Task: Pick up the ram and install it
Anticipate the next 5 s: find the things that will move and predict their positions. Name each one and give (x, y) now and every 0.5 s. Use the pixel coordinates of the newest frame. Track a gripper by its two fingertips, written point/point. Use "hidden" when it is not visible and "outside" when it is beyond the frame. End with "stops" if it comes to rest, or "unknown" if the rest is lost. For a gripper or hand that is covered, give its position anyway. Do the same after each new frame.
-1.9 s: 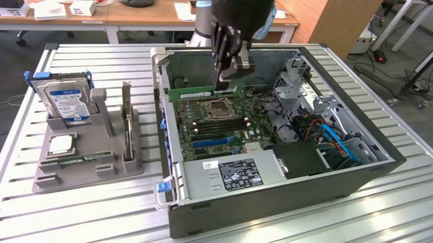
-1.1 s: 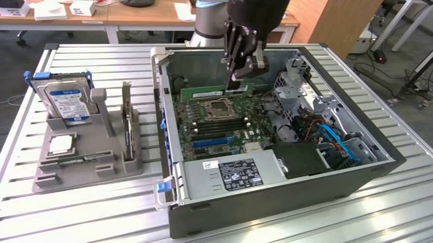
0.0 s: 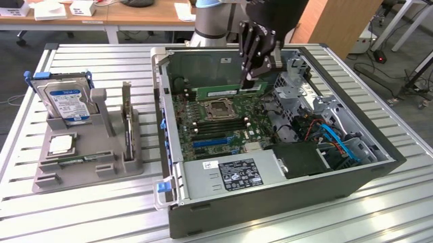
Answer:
green RAM stick: (231, 91) (238, 91) (243, 90) (248, 90) (247, 90) (247, 89) (246, 87) (245, 86) (245, 85) stops
gripper: (228, 99)/(228, 100) (235, 99)/(235, 100) (242, 99)/(242, 100) (246, 99)/(246, 100) (246, 99)/(246, 99) (246, 98)/(246, 98) (246, 97)/(246, 97) (246, 95)/(246, 95) (245, 93)/(245, 93) stops

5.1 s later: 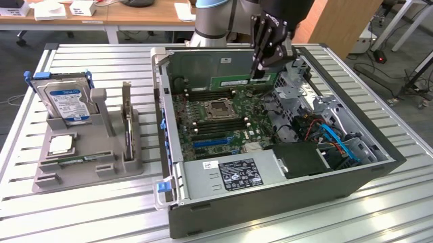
green RAM stick: (243, 82) (242, 81) (242, 80) (242, 80) (242, 79) (241, 78) (240, 76) (240, 75) stops
gripper: (245, 89)/(245, 90) (244, 88)/(244, 88) (244, 87)/(244, 88) (244, 87)/(244, 87) (244, 86)/(244, 86) (244, 85)/(244, 85) (243, 83)/(243, 83) (243, 81)/(243, 82) (243, 80)/(243, 80) stops

